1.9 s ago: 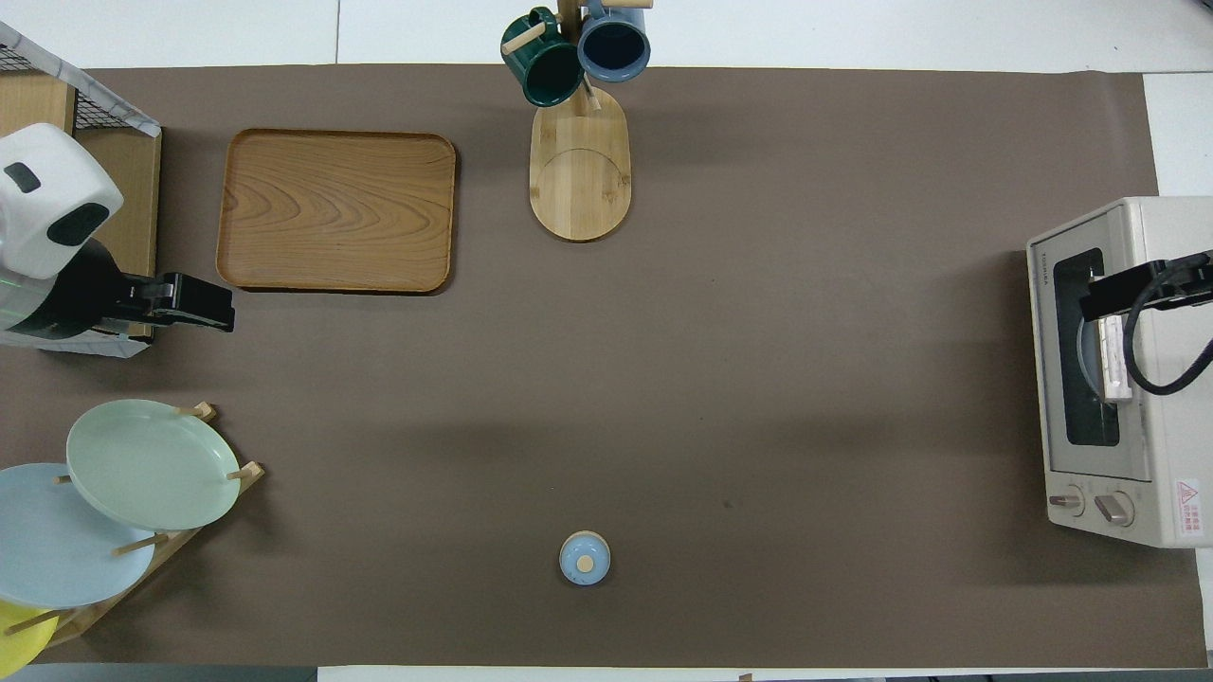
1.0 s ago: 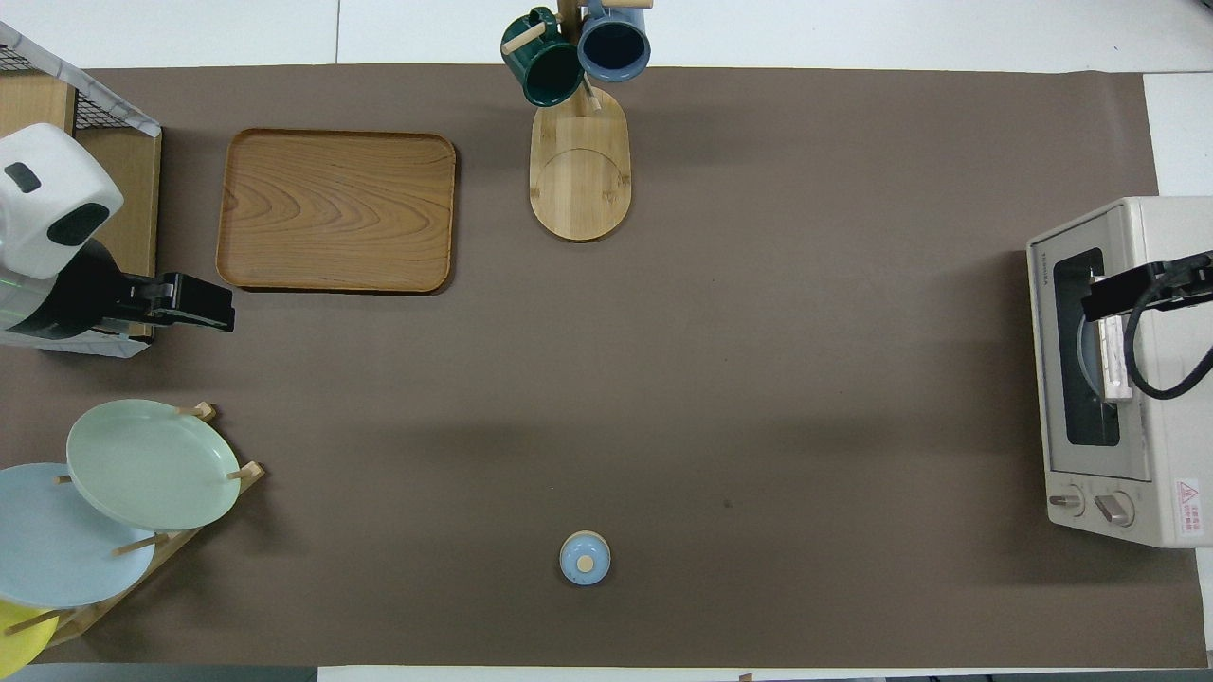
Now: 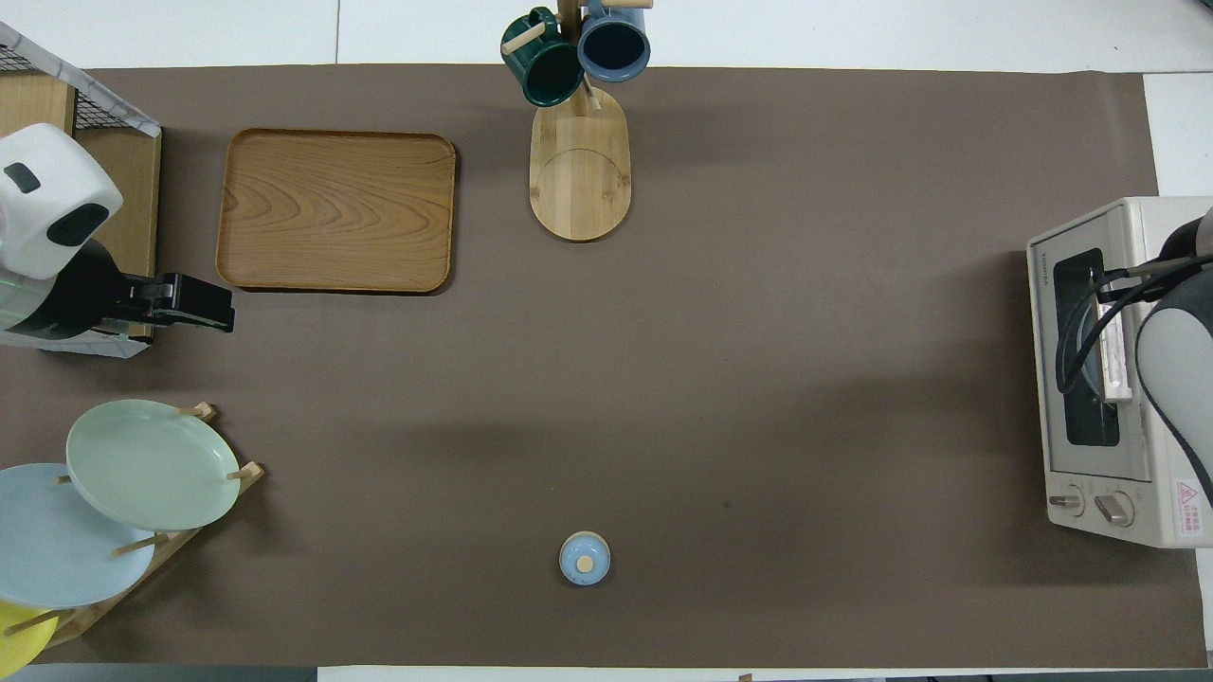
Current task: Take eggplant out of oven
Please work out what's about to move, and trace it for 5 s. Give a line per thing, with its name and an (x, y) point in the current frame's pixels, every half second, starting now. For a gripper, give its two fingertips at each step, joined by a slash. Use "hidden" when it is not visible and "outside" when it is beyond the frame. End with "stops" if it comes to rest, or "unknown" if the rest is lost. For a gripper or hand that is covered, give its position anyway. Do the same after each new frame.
toaster oven door: (1090, 345) (1090, 345) (1086, 345) (1038, 349) (1001, 352) (983, 355) stops
light blue plate: (1145, 343) (1145, 343) hidden hidden hidden (1145, 343) (1145, 343) hidden hidden (1079, 338) (1065, 327)
robot's right gripper: (1123, 294)/(1122, 294) (1110, 309)/(1110, 310) (1106, 322)/(1106, 322) (1005, 326)/(1004, 326) (940, 330)/(940, 330) (906, 333)/(906, 333) (925, 299)/(924, 299) (1045, 313)/(988, 314) (1022, 333)/(976, 333) (1024, 341)/(979, 342) (1012, 344)/(1006, 344)

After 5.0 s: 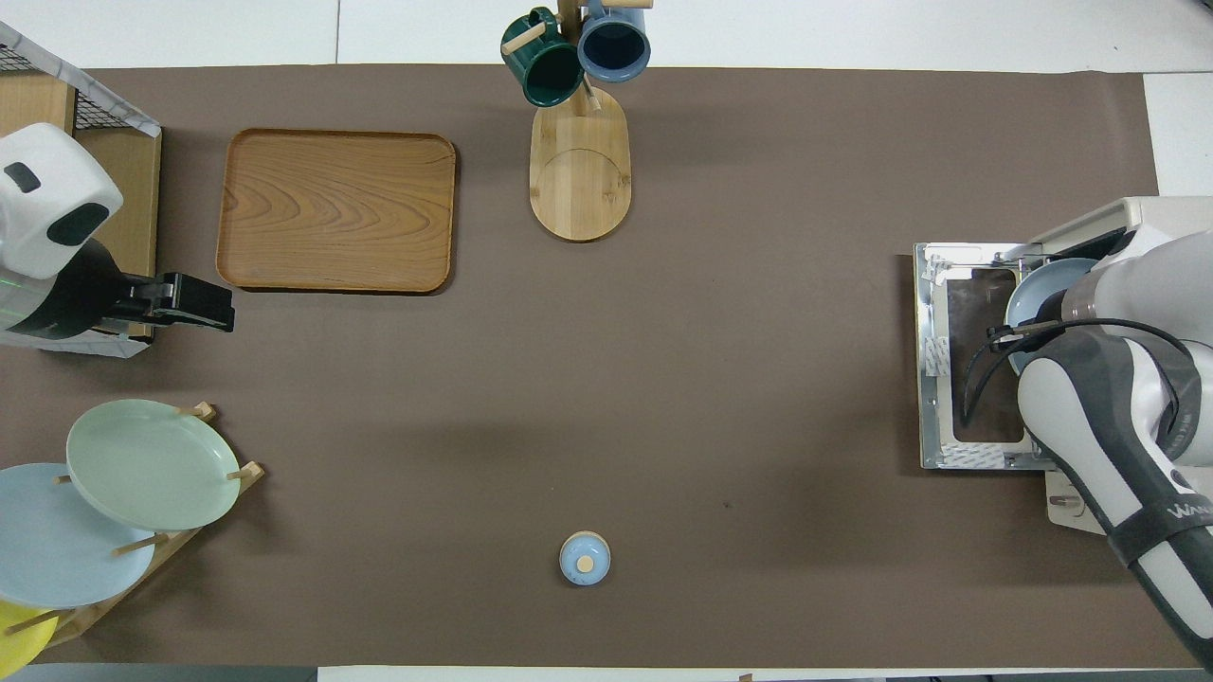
light blue plate: (1075, 330) (981, 307) (754, 330) (617, 333) (589, 338) stops
dark purple eggplant: hidden hidden (739, 332) (640, 335) (610, 340) hidden (608, 341) stops
robot's left gripper: (222, 317)/(121, 319) (222, 317)/(121, 319) (222, 317)/(121, 319) (222, 317)/(121, 319) (222, 317)/(121, 319) (222, 317)/(121, 319) (222, 317)/(121, 319) (225, 319)/(125, 319) (330, 339)/(236, 331) (555, 349)/(479, 342) (619, 363)/(553, 353)
robot's right gripper: (1010, 344)/(1005, 344) (926, 331)/(924, 332) (685, 352)/(683, 353) (546, 348)/(545, 348) (522, 350)/(520, 350) (576, 321)/(550, 322) (736, 290)/(735, 290) (856, 319)/(856, 319) (891, 355)/(890, 355) (910, 360)/(910, 360) (926, 351)/(925, 351)

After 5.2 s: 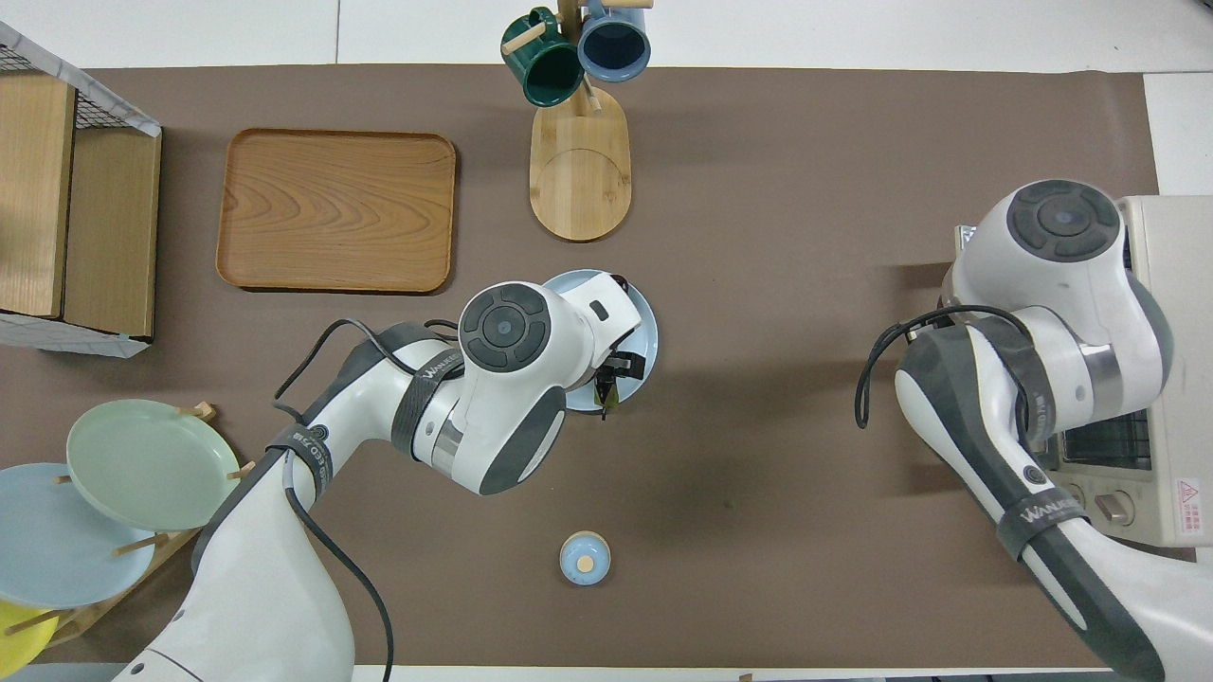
toaster oven door: (1003, 352) (1043, 348) (1076, 346) (1090, 345) stops
dark purple eggplant: (608, 341) (608, 341) (608, 341) (611, 342) (545, 313) (415, 257) (335, 219) stops
robot's left gripper: (621, 365)/(555, 355) (626, 360)/(561, 352) (633, 367)/(577, 361) (617, 365)/(595, 363) (607, 356)/(588, 354) (427, 275)/(407, 280) (324, 237)/(306, 242) (335, 225)/(298, 231) (281, 214)/(209, 226) (182, 276)/(85, 283) (170, 299)/(70, 306)
robot's right gripper: (949, 340)/(949, 340) (1025, 325)/(1024, 325) (1117, 331)/(1116, 331) (1137, 309)/(1133, 310) (1112, 312)/(1077, 318) (1142, 303)/(1051, 321) (1143, 302)/(1051, 319) (1150, 301)/(1055, 320) (1171, 308)/(1075, 323) (1177, 309)/(1081, 323) (1182, 314)/(1081, 317)

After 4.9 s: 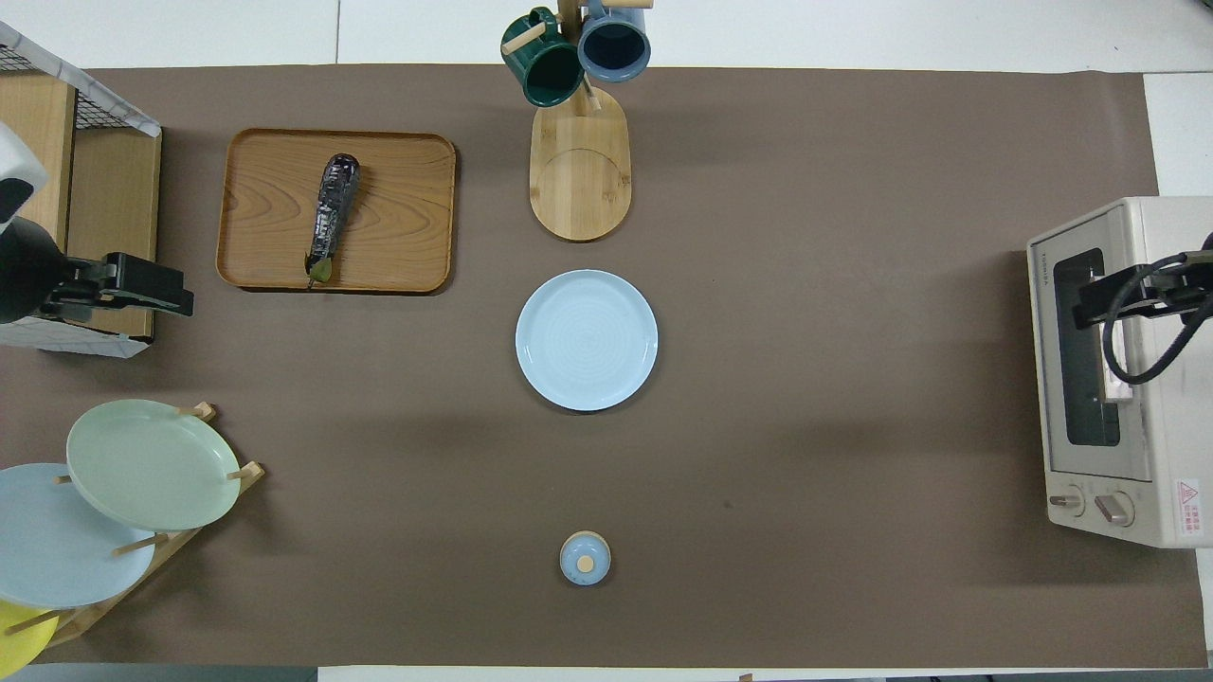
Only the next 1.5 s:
robot's left gripper: (180, 303)/(83, 310) (164, 307)/(57, 308) (171, 299)/(66, 303) (173, 303)/(68, 307)

